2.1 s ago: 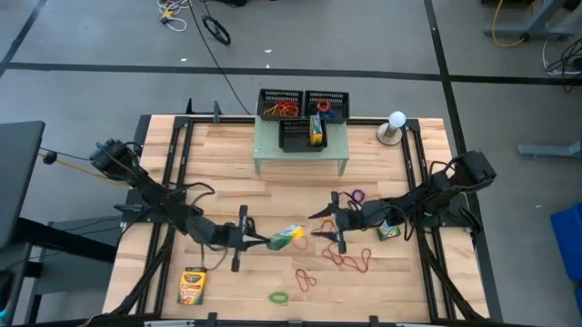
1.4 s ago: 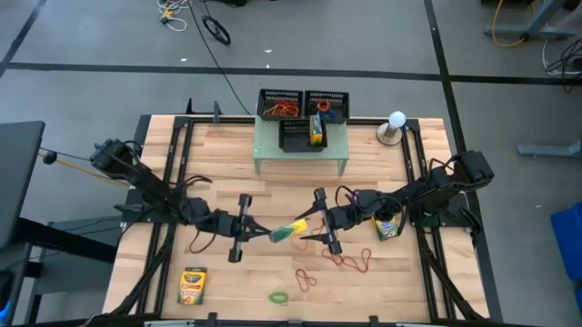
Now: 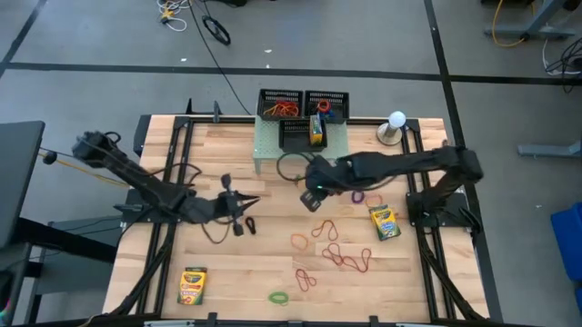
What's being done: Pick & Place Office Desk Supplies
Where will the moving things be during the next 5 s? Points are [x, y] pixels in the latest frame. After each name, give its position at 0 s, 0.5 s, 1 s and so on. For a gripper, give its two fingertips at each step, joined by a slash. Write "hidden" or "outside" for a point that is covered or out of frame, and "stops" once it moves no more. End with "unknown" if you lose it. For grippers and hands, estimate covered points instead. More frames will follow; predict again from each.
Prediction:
yellow and green crayon box: [316, 189] [315, 197] [311, 200] [307, 201] [308, 202] [308, 202] [308, 201] [302, 200] [299, 156] [299, 121] [303, 124]
robot's right gripper: [312, 187]/[316, 183] [314, 196]/[319, 194] [309, 199]/[314, 197] [304, 201]/[311, 196] [304, 195]/[315, 186] [303, 201]/[313, 191] [304, 203]/[314, 195] [303, 203]/[308, 199] [291, 170]/[297, 165] [304, 119]/[311, 117] [301, 124]/[308, 122]

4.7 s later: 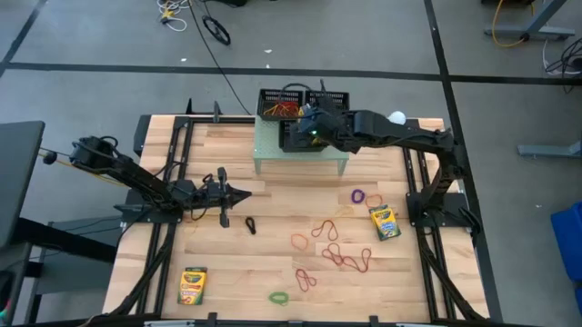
yellow and green crayon box: [303, 122] [303, 126] [302, 129] [301, 130] [301, 131] [301, 133] [298, 133] [295, 133] [299, 133] stops
robot's right gripper: [305, 121]/[312, 119] [301, 123]/[308, 122] [299, 129]/[306, 126] [297, 129]/[307, 125] [295, 124]/[305, 118] [292, 130]/[303, 120] [298, 130]/[307, 123] [296, 129]/[300, 125] [301, 125]/[306, 123] [305, 124]/[310, 122] [301, 127]/[311, 123]

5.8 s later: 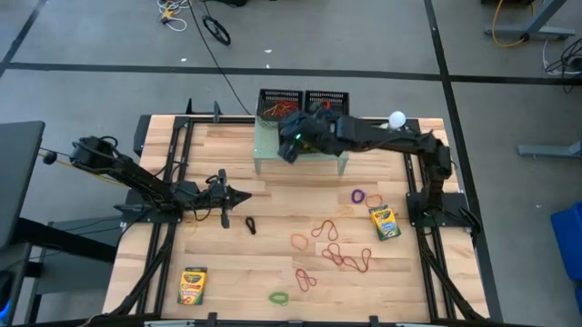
robot's left gripper: [252, 195]/[252, 195] [252, 195]/[252, 195] [252, 195]/[252, 195] [252, 197]/[252, 198] [257, 203]/[257, 204] [272, 232]/[272, 232] [263, 240]/[262, 241] [256, 236]/[256, 241] [256, 236]/[256, 242] [256, 239]/[255, 245] [252, 248]/[252, 254]
robot's right gripper: [289, 128]/[292, 123] [291, 131]/[292, 130] [295, 127]/[296, 126] [291, 151]/[291, 151] [300, 199]/[300, 199] [317, 221]/[317, 220] stops

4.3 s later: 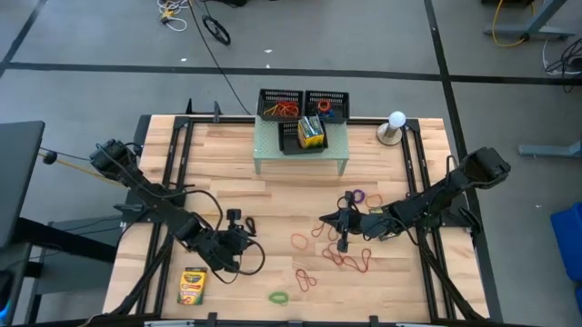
robot's left gripper: [256, 237]/[256, 242] [255, 243]/[254, 248] [255, 240]/[254, 251] [258, 226]/[254, 238] [257, 226]/[253, 235] [251, 228]/[251, 229] [252, 225]/[251, 229] [252, 222]/[252, 226] [251, 223]/[250, 229] [251, 223]/[250, 229] [268, 243]/[268, 243]

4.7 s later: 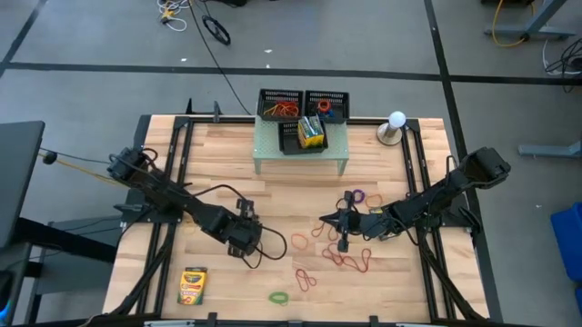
robot's left gripper: [253, 227]/[253, 228] [278, 239]/[278, 239] [287, 234]/[287, 235] [285, 232]/[285, 233] [254, 223]/[256, 230] [255, 221]/[256, 224] [261, 229]/[261, 229] [252, 220]/[255, 228] [255, 220]/[255, 221] [273, 212]/[273, 212] [284, 205]/[285, 206]
robot's right gripper: [319, 219]/[320, 218] [319, 219]/[319, 218] [315, 218]/[315, 218] [299, 235]/[299, 224] [297, 236]/[297, 224] [297, 235]/[297, 223] [297, 236]/[297, 224] [297, 236]/[297, 224] [297, 235]/[297, 223] [296, 229]/[298, 217] [289, 222]/[294, 210]

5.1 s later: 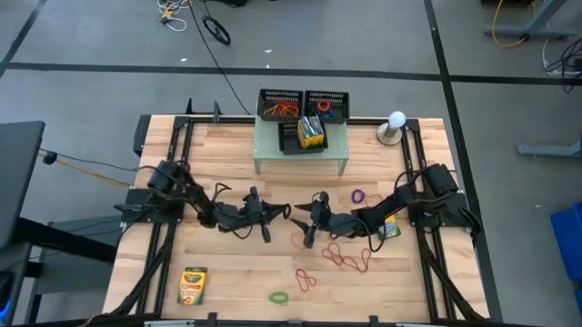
black hair tie: [286, 212] [294, 206] [302, 200] [310, 193] [322, 152] [335, 111] stops
robot's left gripper: [286, 206]/[286, 206] [291, 206]/[292, 207] [285, 204]/[286, 209] [260, 202]/[262, 211] [268, 205]/[269, 213] [268, 205]/[269, 213] [268, 206]/[269, 214] [269, 208]/[269, 216] [284, 224]/[284, 227] [291, 235]/[291, 236] [291, 235]/[291, 235]
robot's right gripper: [289, 219]/[294, 207] [289, 217]/[294, 205] [292, 212]/[292, 210] [308, 194]/[309, 192] [335, 106]/[337, 105] [326, 105]/[328, 103] [334, 98]/[342, 92] [339, 158]/[340, 157] [339, 219]/[339, 218] [336, 236]/[338, 230] [334, 232]/[336, 229]

